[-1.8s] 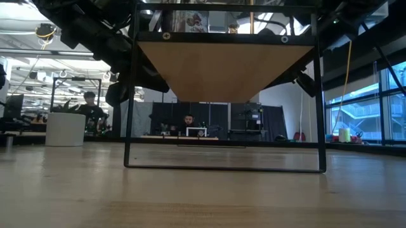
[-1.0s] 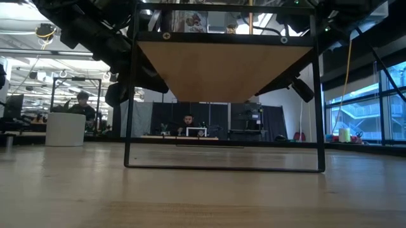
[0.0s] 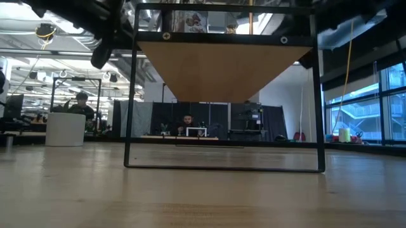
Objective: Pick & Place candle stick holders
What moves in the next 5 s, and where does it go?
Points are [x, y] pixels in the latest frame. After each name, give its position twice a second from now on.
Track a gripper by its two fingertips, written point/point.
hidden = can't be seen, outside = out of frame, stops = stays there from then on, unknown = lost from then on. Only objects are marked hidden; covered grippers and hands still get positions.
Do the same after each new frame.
robot's left gripper: [149, 51]/[149, 51] [147, 44]/[147, 44] [147, 40]/[147, 39] [145, 35]/[145, 35] [144, 33]/[144, 33] [144, 34]/[144, 34] [144, 33]/[144, 33] [143, 33]/[144, 33] [143, 31]/[143, 31] outside outside
robot's right gripper: [259, 50]/[259, 50] outside outside outside [325, 7]/[325, 8] [327, 35]/[327, 36] [328, 28]/[328, 28] [320, 46]/[320, 46] [314, 58]/[314, 58] stops

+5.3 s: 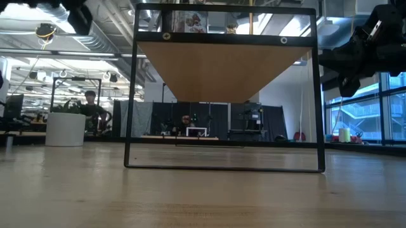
robot's left gripper: outside [89, 2]/[89, 2] [93, 17]/[93, 17] [86, 44]/[86, 44] stops

